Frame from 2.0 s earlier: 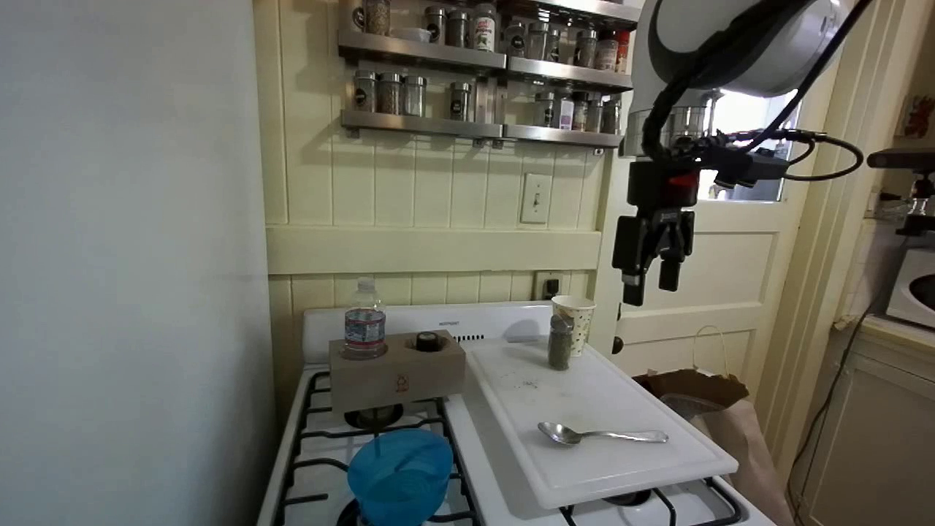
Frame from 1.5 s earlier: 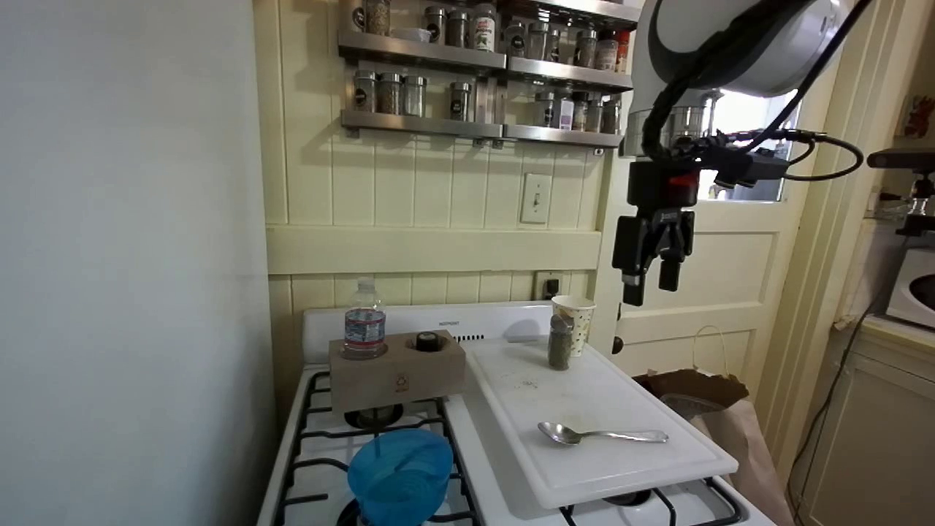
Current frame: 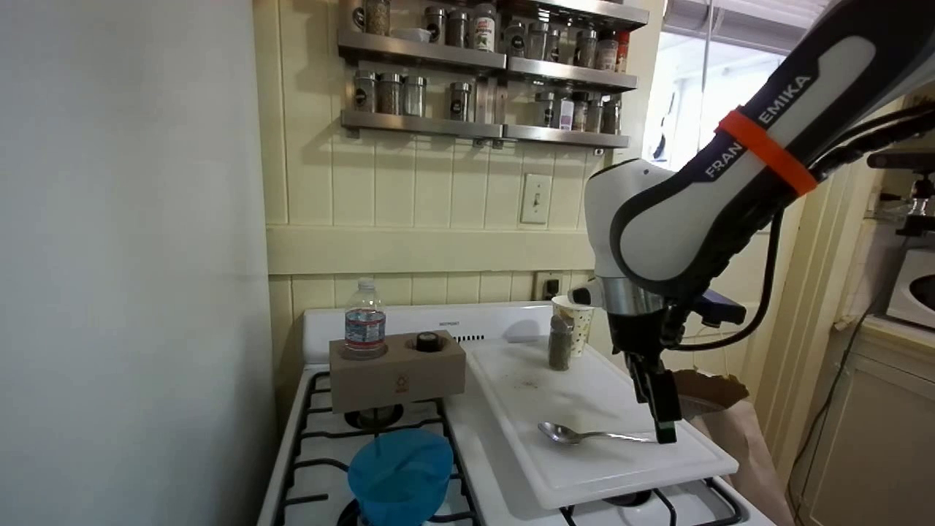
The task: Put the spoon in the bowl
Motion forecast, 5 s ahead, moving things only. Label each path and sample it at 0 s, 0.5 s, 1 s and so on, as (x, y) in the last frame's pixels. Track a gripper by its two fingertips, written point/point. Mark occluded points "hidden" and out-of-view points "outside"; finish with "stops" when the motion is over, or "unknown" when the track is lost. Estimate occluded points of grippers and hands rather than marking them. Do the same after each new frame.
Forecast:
metal spoon: (600, 434) (600, 434) (600, 434) (603, 439) (603, 439) (602, 439) (602, 438) (607, 445) (604, 454) (575, 428) (536, 406)
gripper: (644, 402)/(665, 439) (619, 407)/(642, 447) (597, 418)/(613, 444) (605, 437)/(607, 439) (601, 434)/(607, 443) (590, 420)/(610, 453) (599, 431)/(619, 463) (604, 445)/(609, 453) (615, 463)/(618, 468) (566, 423)/(570, 428) (556, 403)/(560, 407)

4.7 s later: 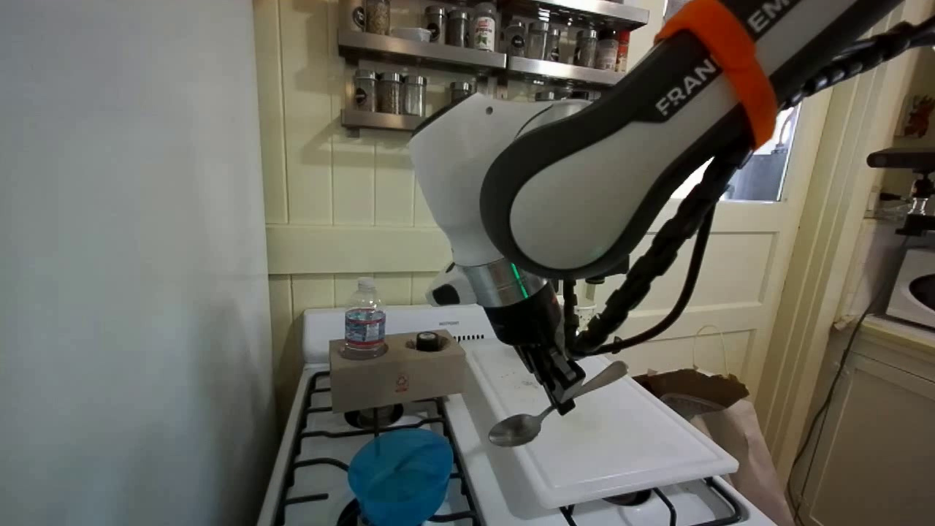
metal spoon: (555, 405) (520, 408) (484, 411) (459, 414) (452, 416) (437, 422) (422, 438) (411, 460) (417, 461) (426, 446) (436, 439)
blue plastic bowl: (400, 476) (400, 476) (400, 476) (400, 476) (400, 476) (400, 476) (402, 477) (407, 479) (414, 479) (417, 469) (429, 458)
gripper: (560, 402)/(564, 406) (534, 376)/(539, 380) (488, 394)/(493, 397) (463, 407)/(469, 409) (460, 399)/(466, 402) (449, 404)/(455, 406) (426, 412)/(432, 414) (413, 438)/(420, 439) (417, 440)/(424, 440) (430, 430)/(437, 430) (402, 428)/(442, 427)

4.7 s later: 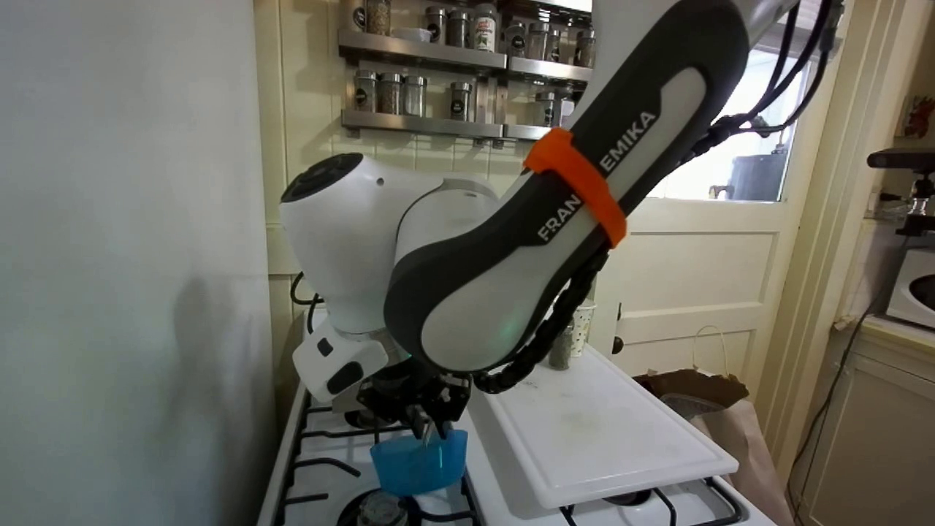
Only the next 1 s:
blue plastic bowl: (419, 462) (437, 455) (443, 453)
gripper: (421, 430)/(441, 429) (381, 421)/(438, 421) (407, 361)/(464, 378)

